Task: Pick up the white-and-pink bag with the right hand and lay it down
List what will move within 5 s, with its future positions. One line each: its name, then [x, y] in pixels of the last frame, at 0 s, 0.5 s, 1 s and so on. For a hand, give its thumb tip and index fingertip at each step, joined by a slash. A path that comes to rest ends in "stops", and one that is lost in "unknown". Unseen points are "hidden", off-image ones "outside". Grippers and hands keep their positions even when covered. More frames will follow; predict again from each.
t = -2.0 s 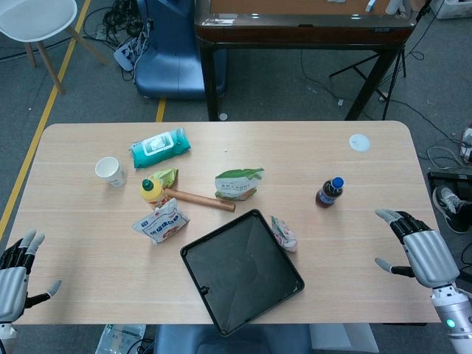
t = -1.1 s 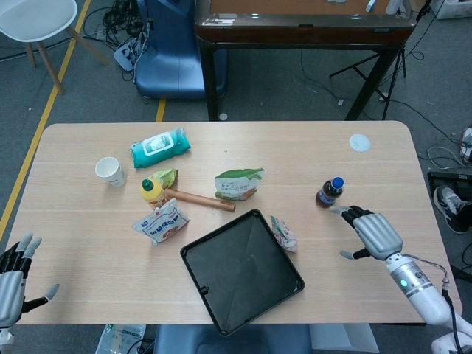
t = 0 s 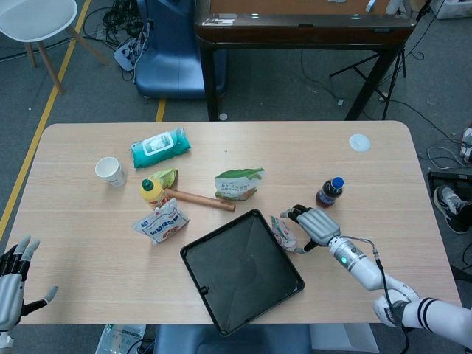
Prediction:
white-and-pink bag: [284, 235] [285, 232] [291, 237] [303, 241] [295, 243] [293, 243] [292, 243] [288, 244] [289, 245] stops
right robot hand: [295, 250]/[281, 215] [288, 249]/[279, 218] [291, 249]/[284, 221] [303, 254]/[304, 223] [309, 261]/[302, 224] [314, 253]/[299, 216] [307, 251]/[288, 218] [303, 253]/[283, 222] [303, 260]/[286, 226] [306, 265]/[292, 229] [307, 264]/[297, 223]

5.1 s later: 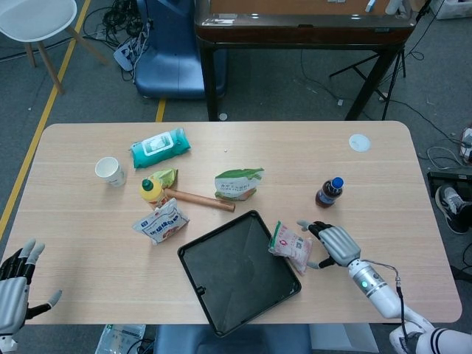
white-and-pink bag: [291, 248] [291, 248] [291, 248] [293, 244] [297, 243] [294, 237] [287, 234] [287, 233] [285, 229] [282, 226] [282, 227]
right robot hand: [308, 264]/[298, 222] [306, 266]/[299, 224] [299, 266]/[294, 225] [296, 265]/[293, 229] [298, 258]/[297, 232] [299, 252]/[293, 227] [296, 247]/[284, 225] [296, 245]/[281, 226] [293, 241]/[277, 225] [286, 238]/[271, 223] [285, 239]/[270, 224]

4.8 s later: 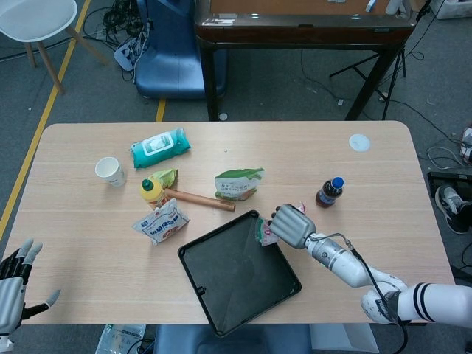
white-and-pink bag: [280, 226] [285, 228] [285, 230] [288, 230] [296, 228] [294, 237] [291, 248] [290, 252] stops
left robot hand: [59, 291]/[41, 245] [60, 291]/[42, 244] [59, 291]/[41, 245] [63, 291]/[46, 244] [65, 291]/[49, 244] [68, 291]/[52, 243] [70, 290]/[55, 243] [72, 290]/[57, 243] [73, 290]/[60, 243] [74, 289]/[60, 243] [71, 285]/[57, 237]
right robot hand: [284, 238]/[268, 223] [288, 240]/[273, 225] [291, 243]/[277, 225] [294, 244]/[286, 221] [300, 244]/[298, 220] [299, 252]/[297, 229] [296, 261]/[293, 238] [296, 262]/[289, 242] [297, 260]/[286, 241] [300, 269]/[282, 234] [310, 260]/[296, 221]

